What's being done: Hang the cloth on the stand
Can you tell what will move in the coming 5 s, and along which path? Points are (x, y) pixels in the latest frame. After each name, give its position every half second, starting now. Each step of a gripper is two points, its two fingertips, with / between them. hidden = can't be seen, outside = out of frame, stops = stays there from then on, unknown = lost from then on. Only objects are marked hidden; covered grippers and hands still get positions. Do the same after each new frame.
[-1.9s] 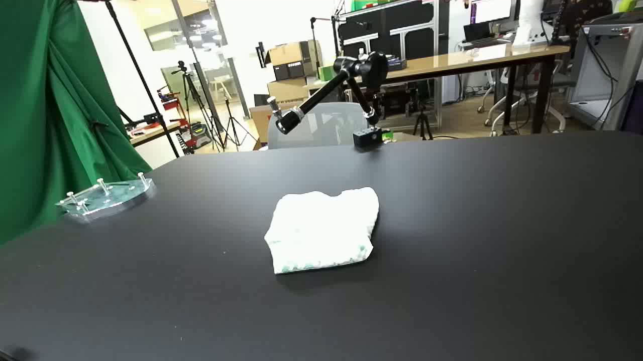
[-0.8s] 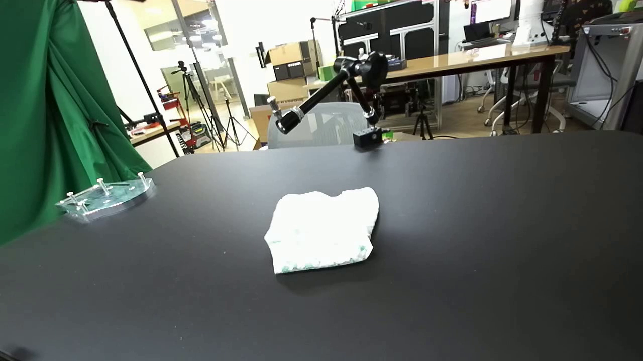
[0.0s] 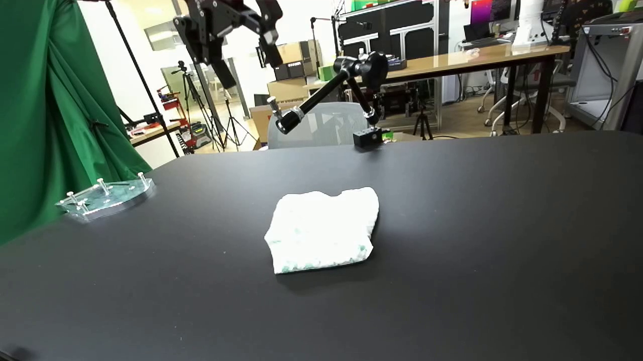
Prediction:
white cloth with green pattern: (323, 230) (323, 230) (323, 230) (323, 230) (323, 230) (323, 230) (323, 230) (312, 214) (284, 135) (269, 105) (274, 120)
gripper: (276, 66)/(233, 86) (283, 118)/(238, 132) (290, 120)/(246, 132) (306, 164)/(260, 172) (319, 194)/(273, 199) (312, 207)/(288, 210) (300, 210)/(299, 210) (294, 174)/(293, 174) (262, 51)/(261, 51) outside outside

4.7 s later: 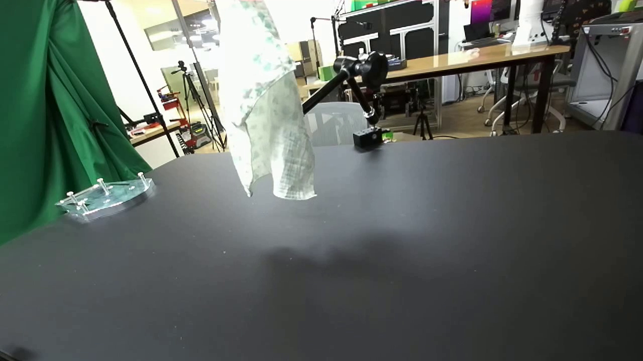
white cloth with green pattern: (264, 97) (279, 131) (294, 164) (308, 196) stops
gripper: outside outside outside outside/(290, 5) (293, 14)/(269, 39) (262, 82)/(236, 95) (265, 125)/(228, 132) (266, 129)/(228, 135) (279, 156)/(239, 160) (282, 169)/(242, 172) (295, 203)/(258, 204)

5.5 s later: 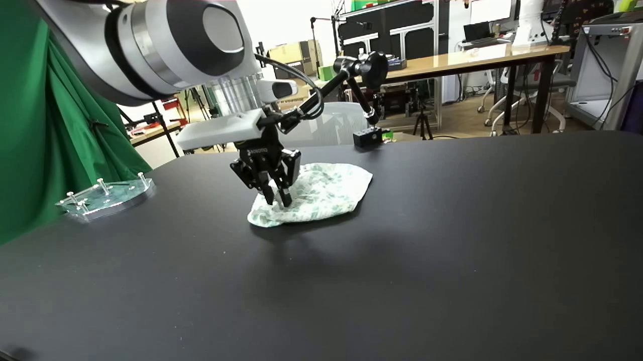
white cloth with green pattern: (310, 195) (307, 190) (280, 182) (273, 152) (273, 115) (269, 84) (269, 72) (267, 71) (262, 72) (267, 89) (274, 121)
gripper: (288, 206)/(273, 206) (272, 187)/(272, 187) (249, 158)/(249, 158) (256, 113)/(256, 113) (266, 71)/(266, 71) (257, 37)/(257, 37) (257, 20)/(257, 20) (255, 18)/(254, 18) (250, 15)/(250, 16) (261, 41)/(260, 41) (270, 82)/(269, 82)

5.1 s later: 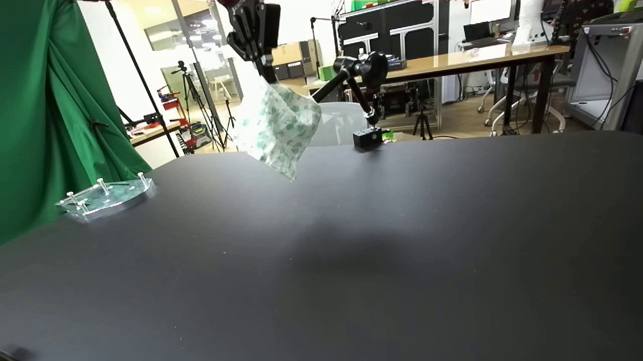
white cloth with green pattern: (275, 126) (283, 124) (282, 124) (285, 149) (290, 174) (294, 195) stops
gripper: (271, 85)/(271, 85) (280, 91)/(279, 91) (279, 81)/(267, 85) (267, 51)/(243, 63) (248, 63)/(218, 78) (244, 101)/(206, 116) (273, 159)/(230, 171) (277, 181)/(233, 189) (278, 188)/(234, 195) (284, 217)/(247, 222) (279, 207)/(266, 209)

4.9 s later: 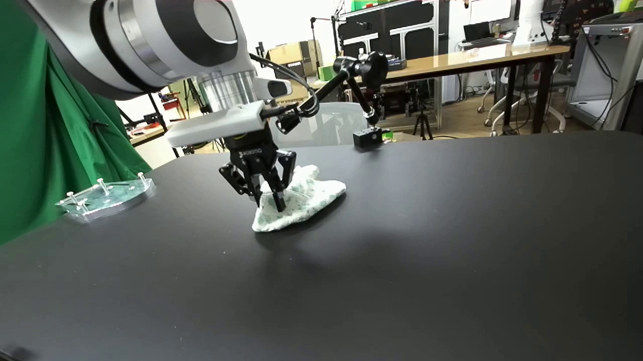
white cloth with green pattern: (295, 200) (280, 185) (248, 148) (263, 126) (278, 103) (288, 93) (286, 108) (284, 122) (283, 131) (281, 143) (284, 193)
gripper: (282, 210)/(265, 212) (256, 175)/(255, 176) (230, 113)/(230, 113) (246, 70)/(245, 70) (265, 36)/(264, 36) (278, 38)/(277, 39) (274, 68)/(273, 69) (279, 93)/(278, 93) (282, 98)/(264, 105) (285, 88)/(252, 103) (284, 101)/(262, 106)

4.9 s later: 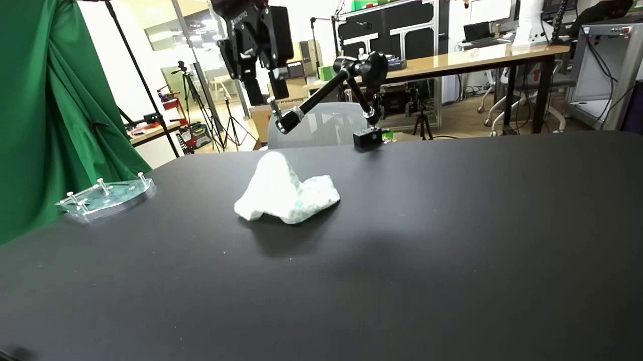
white cloth with green pattern: (284, 192) (281, 203) stops
gripper: (283, 99)/(259, 106) (271, 121)/(264, 122) (276, 146)/(258, 151) (289, 173)/(254, 184) (280, 224)/(244, 226) (272, 235)/(256, 234) (264, 229)/(264, 229) (275, 204)/(265, 204) (310, 193)/(276, 197) (317, 201)/(273, 208) (307, 208)/(287, 212)

